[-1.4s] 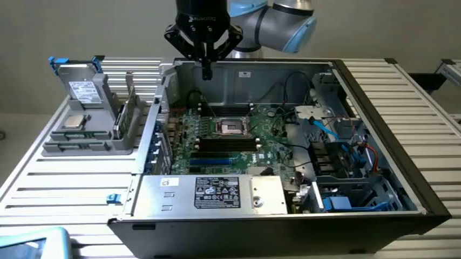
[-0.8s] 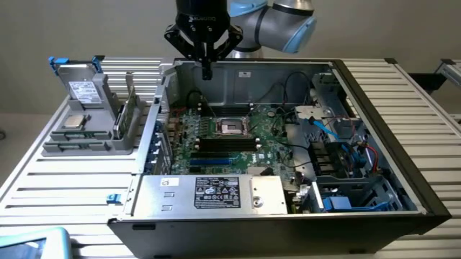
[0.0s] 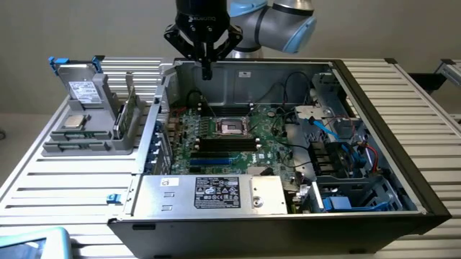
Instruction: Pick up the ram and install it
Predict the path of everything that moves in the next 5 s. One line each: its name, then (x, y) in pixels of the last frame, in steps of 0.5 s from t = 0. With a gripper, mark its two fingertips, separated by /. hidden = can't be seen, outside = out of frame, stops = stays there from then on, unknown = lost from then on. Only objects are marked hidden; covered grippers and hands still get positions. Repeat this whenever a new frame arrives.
gripper: (207, 76)/(207, 76) (198, 76)/(198, 76) (186, 76)/(186, 76) (174, 76)/(174, 76) (162, 76)/(162, 76) (150, 77)/(150, 76) (139, 76)/(138, 76) (127, 76)/(126, 76) (115, 77)/(115, 77) (105, 77)/(105, 77) (94, 77)/(93, 77)

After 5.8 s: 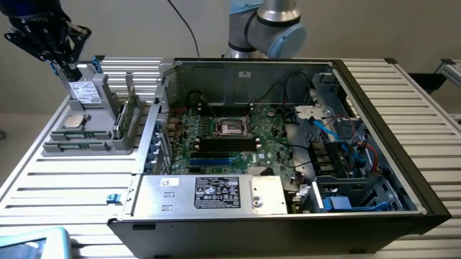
gripper: (76, 78)/(75, 78) (66, 77)/(65, 77) (58, 76)/(58, 76) (57, 73)/(57, 73) stops

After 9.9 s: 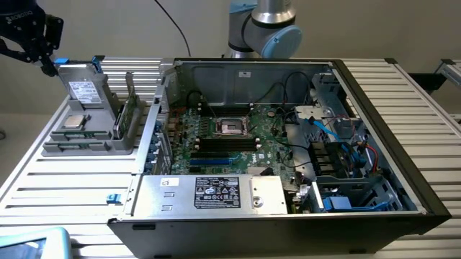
gripper: (51, 73)/(51, 73) (51, 73)/(51, 73) (51, 73)/(50, 74) (51, 74)/(50, 74) (50, 74)/(50, 74) (50, 74)/(50, 75) (50, 75)/(50, 75) (50, 75)/(50, 75) (51, 73)/(49, 76) (53, 71)/(46, 79) (56, 72)/(47, 84)

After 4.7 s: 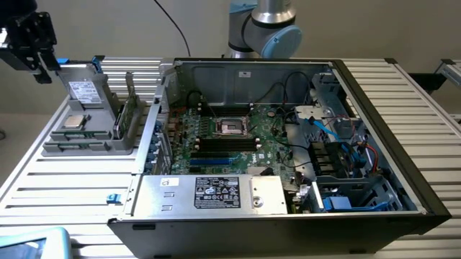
gripper: (54, 71)/(46, 81) (57, 74)/(48, 85) (58, 77)/(50, 89) (59, 80)/(51, 92) (62, 83)/(55, 95) (64, 87)/(57, 99) (66, 91)/(58, 103) (68, 95)/(61, 107) (71, 98)/(63, 110) (72, 102)/(65, 114) (73, 106)/(66, 118)

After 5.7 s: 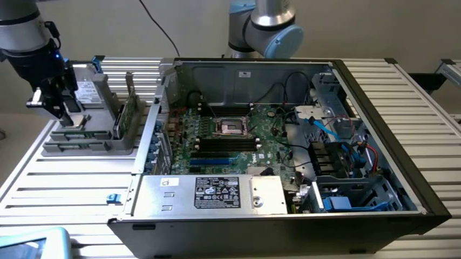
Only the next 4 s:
gripper: (75, 112)/(68, 124) (75, 117)/(69, 129) (77, 120)/(70, 133) (78, 123)/(72, 136) (80, 126)/(74, 139) (80, 128)/(74, 140) (81, 130)/(75, 143) (83, 133)/(77, 145) (83, 134)/(77, 147)

